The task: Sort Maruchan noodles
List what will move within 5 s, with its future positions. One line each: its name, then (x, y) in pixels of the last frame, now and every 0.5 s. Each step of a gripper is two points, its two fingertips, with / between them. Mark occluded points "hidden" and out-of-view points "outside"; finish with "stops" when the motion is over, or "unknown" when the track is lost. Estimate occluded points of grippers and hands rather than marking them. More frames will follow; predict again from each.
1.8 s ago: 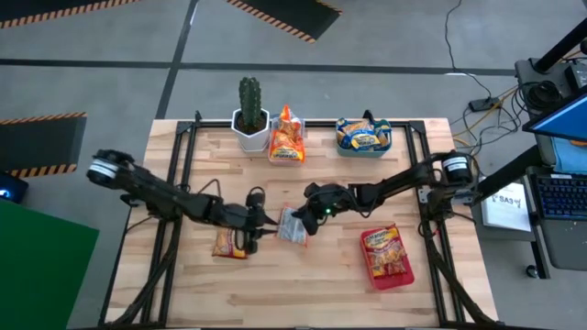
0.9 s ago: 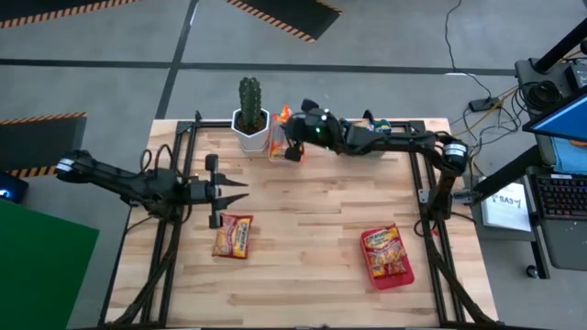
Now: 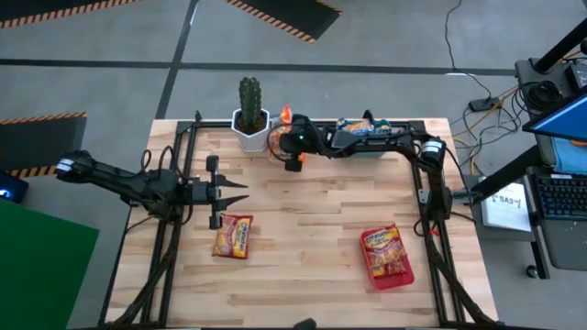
robot's left gripper: (248, 188)/(249, 195) (248, 188)/(249, 195) (258, 188)/(258, 195) (278, 160)/(279, 164) (287, 146)/(288, 146) (286, 148)/(286, 148) (287, 149)/(287, 149) (289, 139)/(289, 139) stops
robot's right gripper: (281, 141)/(281, 140) (283, 154)/(285, 146) (289, 168)/(291, 159) (301, 191)/(302, 187) (303, 198)/(304, 197) stops

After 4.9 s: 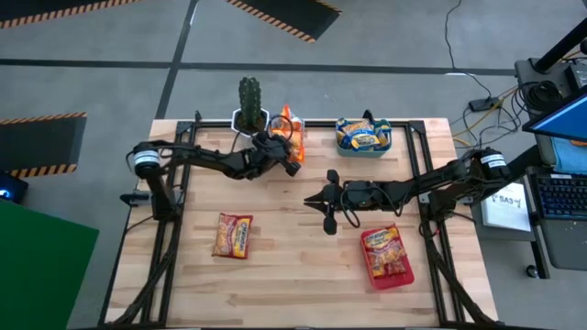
red Maruchan noodle packet: (233, 236) (233, 237) (232, 238) (264, 232) (286, 227) (287, 224) (286, 224) (284, 227) (284, 226) (305, 229) (369, 248)
robot's left gripper: (291, 145)/(291, 145) (285, 171)/(285, 171) (238, 232)/(238, 232) (270, 230)/(270, 230) (275, 228)/(275, 228) (272, 226)/(272, 226) (275, 226)/(275, 226) (275, 226)/(275, 226) (275, 226)/(275, 226) (274, 219)/(274, 219) (275, 207)/(275, 207)
robot's right gripper: (304, 202)/(304, 201) (310, 206)/(311, 205) (321, 224)/(321, 223) (321, 224)/(321, 223) (323, 220)/(325, 218) (311, 216)/(321, 209) (295, 218)/(307, 209) (279, 223)/(288, 213) (283, 221)/(286, 218) (297, 226)/(297, 225) (361, 247)/(361, 246)

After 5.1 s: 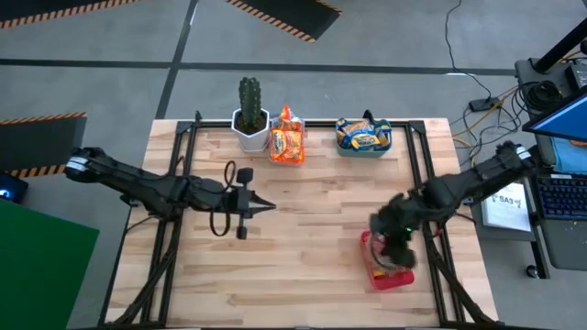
red Maruchan noodle packet: (384, 253) (386, 257) (387, 260) (388, 262) stops
robot's left gripper: (275, 206)/(275, 206) (276, 206)/(276, 206) (276, 206)/(276, 206) (276, 206)/(276, 206) (271, 204)/(271, 204) (271, 205)/(271, 205) (253, 199)/(253, 199) (232, 195)/(232, 195) (222, 184)/(222, 184) (224, 186)/(224, 186) (222, 175)/(222, 175)
robot's right gripper: (379, 254)/(379, 253) (395, 269)/(394, 269) (390, 269)/(389, 268) (389, 266)/(386, 258) (393, 267)/(392, 265) (389, 265)/(389, 265) (367, 252)/(367, 252) (340, 230)/(340, 230) (357, 212)/(357, 212) (365, 198)/(365, 198) (378, 186)/(378, 186)

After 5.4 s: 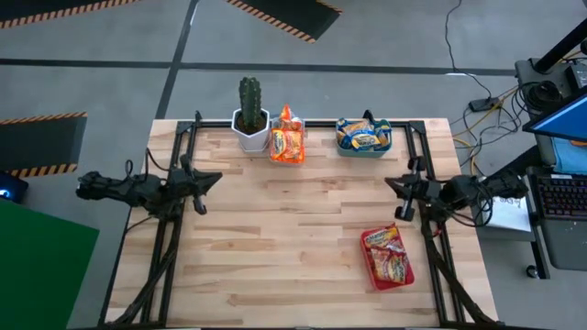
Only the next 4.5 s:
robot's right gripper: (379, 184)/(379, 184) (379, 177)/(379, 177) (380, 178)/(380, 178) (382, 190)/(382, 190) (382, 196)/(382, 196) (381, 194)/(381, 194) stops

